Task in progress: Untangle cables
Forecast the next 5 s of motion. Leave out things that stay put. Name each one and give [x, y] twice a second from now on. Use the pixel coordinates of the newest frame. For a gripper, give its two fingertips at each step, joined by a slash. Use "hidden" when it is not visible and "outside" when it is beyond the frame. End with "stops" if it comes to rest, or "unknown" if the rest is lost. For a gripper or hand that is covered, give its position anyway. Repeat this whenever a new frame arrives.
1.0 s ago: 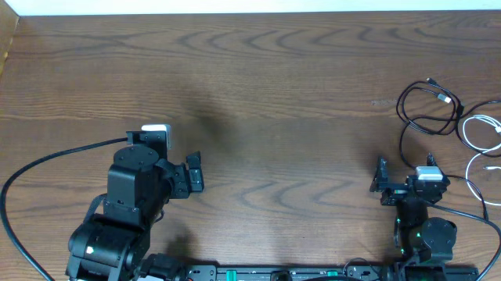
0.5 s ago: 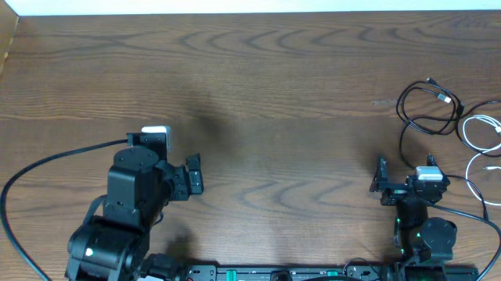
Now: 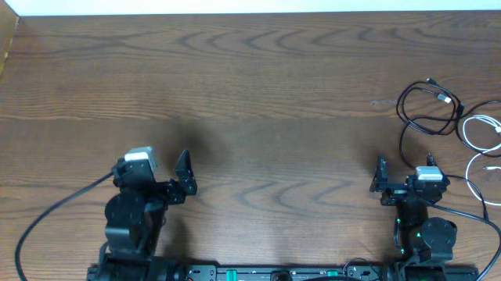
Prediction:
robot's left gripper: [146, 157]/[187, 153] [139, 152]/[179, 149] [151, 155]/[192, 158] [153, 157]/[193, 160] [153, 157]/[193, 160] [153, 157]/[193, 160] [160, 157]/[200, 162] [164, 155]/[205, 164] stops

